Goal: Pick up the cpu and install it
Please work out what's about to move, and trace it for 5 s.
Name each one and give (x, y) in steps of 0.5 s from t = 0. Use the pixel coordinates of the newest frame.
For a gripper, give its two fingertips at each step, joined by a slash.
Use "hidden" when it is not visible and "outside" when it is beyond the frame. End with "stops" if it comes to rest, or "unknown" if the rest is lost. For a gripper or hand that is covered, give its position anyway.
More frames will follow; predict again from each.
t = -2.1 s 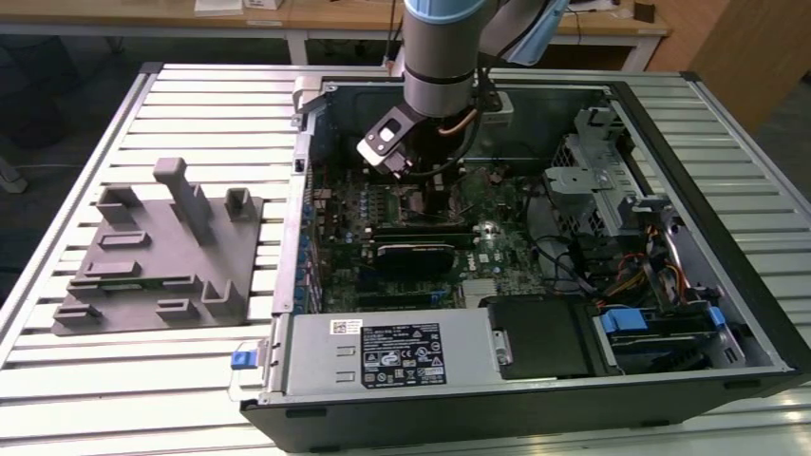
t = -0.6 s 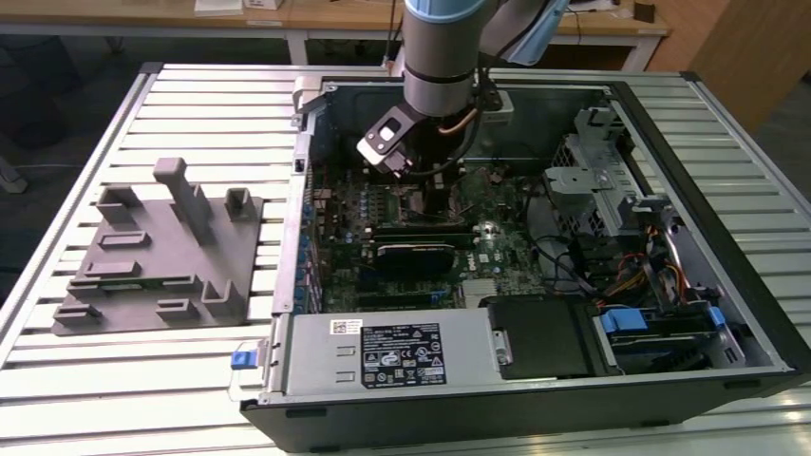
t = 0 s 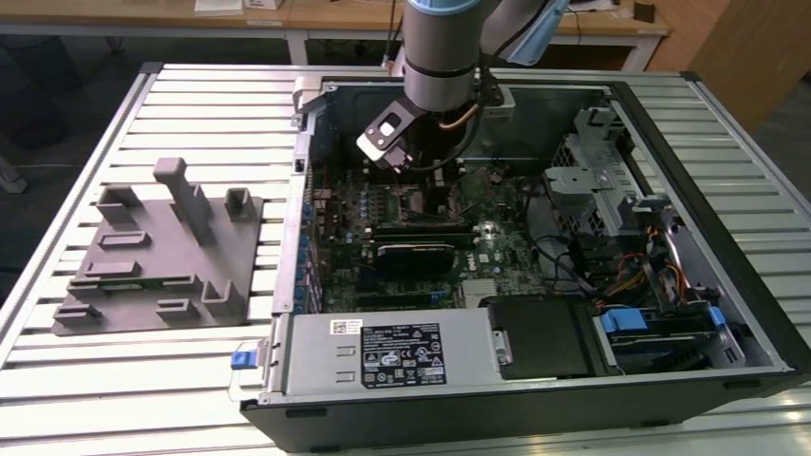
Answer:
gripper: (429, 217)/(425, 194) (428, 211)/(426, 198) (427, 203)/(427, 201) (427, 201)/(427, 200) (427, 199)/(427, 199) (427, 197)/(427, 197) (427, 195)/(427, 195) stops

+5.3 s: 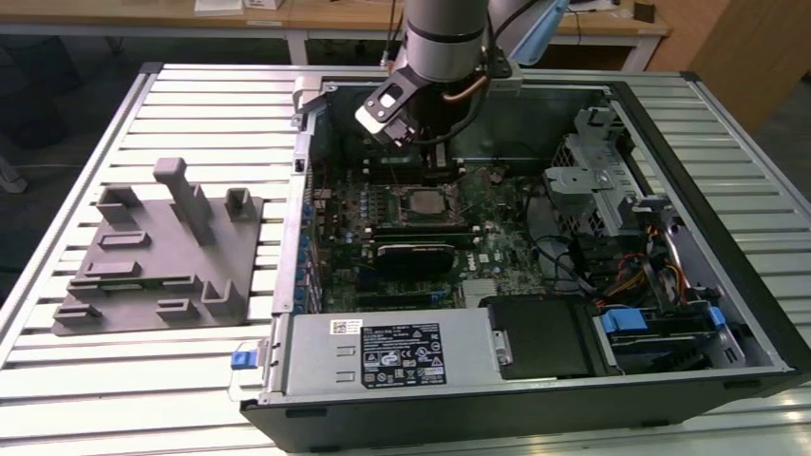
gripper: (428, 190)/(428, 190) (428, 189)/(428, 189) (428, 187)/(428, 187) (428, 185)/(428, 185) (428, 183)/(428, 182) (429, 180)/(429, 180) (429, 178)/(429, 177) (429, 175)/(429, 175) stops

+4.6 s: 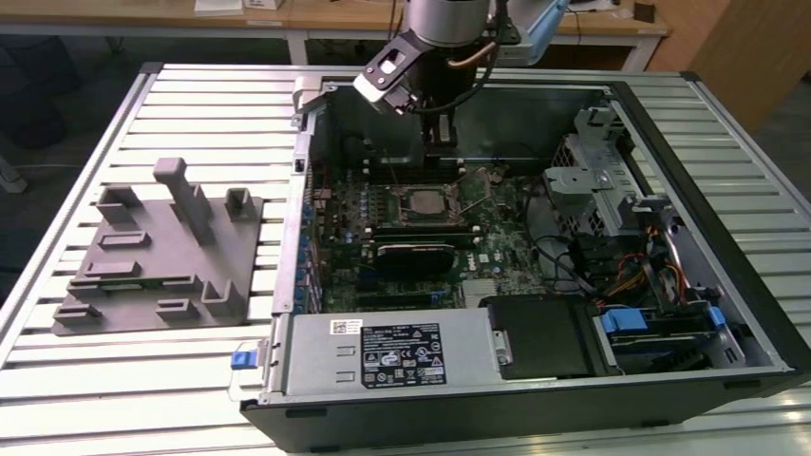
gripper: (429, 171)/(429, 171) (429, 169)/(429, 169) (430, 167)/(429, 167) (430, 166)/(430, 166) (430, 164)/(430, 164) (430, 163)/(430, 162) (430, 161)/(430, 160) (430, 158)/(430, 158) (430, 156)/(430, 155) stops

